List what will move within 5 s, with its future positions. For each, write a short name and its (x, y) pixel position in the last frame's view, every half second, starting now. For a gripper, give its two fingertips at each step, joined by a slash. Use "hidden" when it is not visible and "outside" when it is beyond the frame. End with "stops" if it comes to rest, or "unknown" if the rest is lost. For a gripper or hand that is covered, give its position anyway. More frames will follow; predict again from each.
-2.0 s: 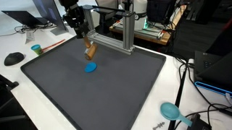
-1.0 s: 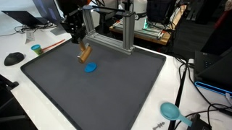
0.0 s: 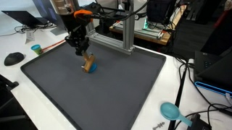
gripper: (84, 45)/(80, 50) (86, 49)/(83, 54) (86, 49)/(82, 54) (85, 49)/(81, 54) (85, 49)/(80, 54) (84, 49)/(79, 54) (82, 49)/(78, 53) stops

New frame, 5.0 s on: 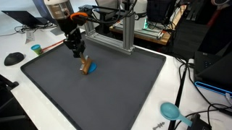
wooden roller with black grip: (84, 63) (85, 63) (85, 63) (91, 63) (107, 61) (105, 59) (98, 48) (96, 33) (101, 31) (106, 31) (108, 31)
gripper: (81, 49)/(78, 53) (81, 49)/(79, 53) (81, 49)/(79, 54) (84, 49)/(83, 54) (99, 50)/(100, 54) (97, 48)/(97, 52) (94, 31)/(95, 36) (95, 14)/(98, 18) (100, 13)/(105, 16) (104, 13)/(110, 15) (107, 16)/(112, 18)

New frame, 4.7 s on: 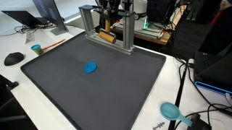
wooden roller with black grip: (107, 31) (109, 30) (111, 28) (111, 26) (113, 24) (114, 25) (115, 24) stops
gripper: (105, 15)/(111, 17) (108, 16)/(113, 18) (107, 14)/(113, 15) (108, 9)/(114, 11) (110, 9)/(116, 11) (110, 10)/(116, 11) (111, 9)/(117, 10) (112, 9)/(118, 10) (112, 8)/(123, 10) stops

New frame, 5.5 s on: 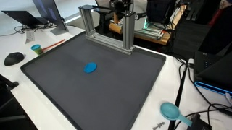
wooden roller with black grip: (116, 22) (116, 22) (116, 22) (116, 21) (115, 21) (113, 23) stops
gripper: (111, 6)/(122, 10) (112, 5)/(122, 10) (112, 3)/(121, 9) (112, 1)/(121, 8) outside/(121, 6) outside/(119, 4) outside/(118, 3) outside/(117, 1) outside outside (100, 2)/(117, 2)

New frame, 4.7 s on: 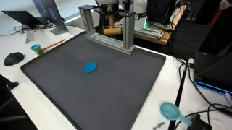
gripper: outside (101, 7)/(115, 7) (105, 13)/(110, 13) (107, 15)/(108, 15) (109, 15)/(109, 15) (110, 14)/(111, 14) (110, 13)/(110, 13) (111, 12)/(111, 12) (106, 11)/(107, 11) (93, 0)/(102, 3) outside

